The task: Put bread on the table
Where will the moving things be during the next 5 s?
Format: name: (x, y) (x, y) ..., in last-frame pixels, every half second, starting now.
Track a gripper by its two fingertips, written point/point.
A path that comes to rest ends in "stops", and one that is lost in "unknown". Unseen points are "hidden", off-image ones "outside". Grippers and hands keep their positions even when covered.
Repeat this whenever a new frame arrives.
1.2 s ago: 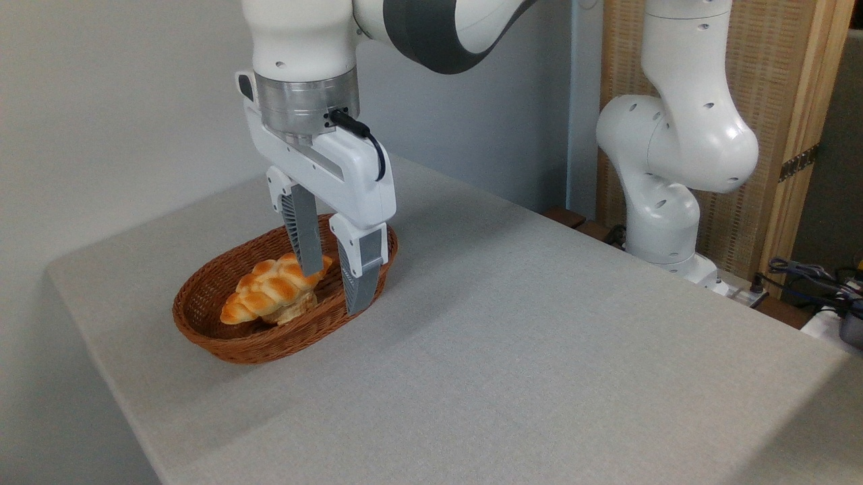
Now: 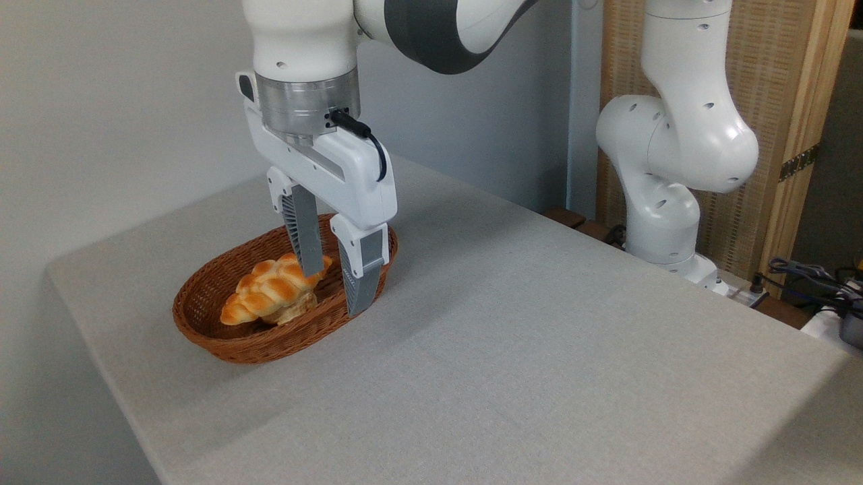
braided golden bread: (275, 288) (275, 288) (275, 288) (273, 290) (270, 291) (269, 289) (271, 289) (266, 282) (287, 298) (336, 349) (365, 390)
robot gripper: (313, 273)/(356, 315) (309, 270)/(351, 309) (305, 267)/(345, 303) (282, 270)/(322, 305) (259, 273)/(299, 307) (255, 272)/(293, 306) (258, 276)/(288, 304) (257, 270)/(280, 291) (278, 285)/(299, 305) (320, 322)/(349, 349) (327, 327)/(369, 364)

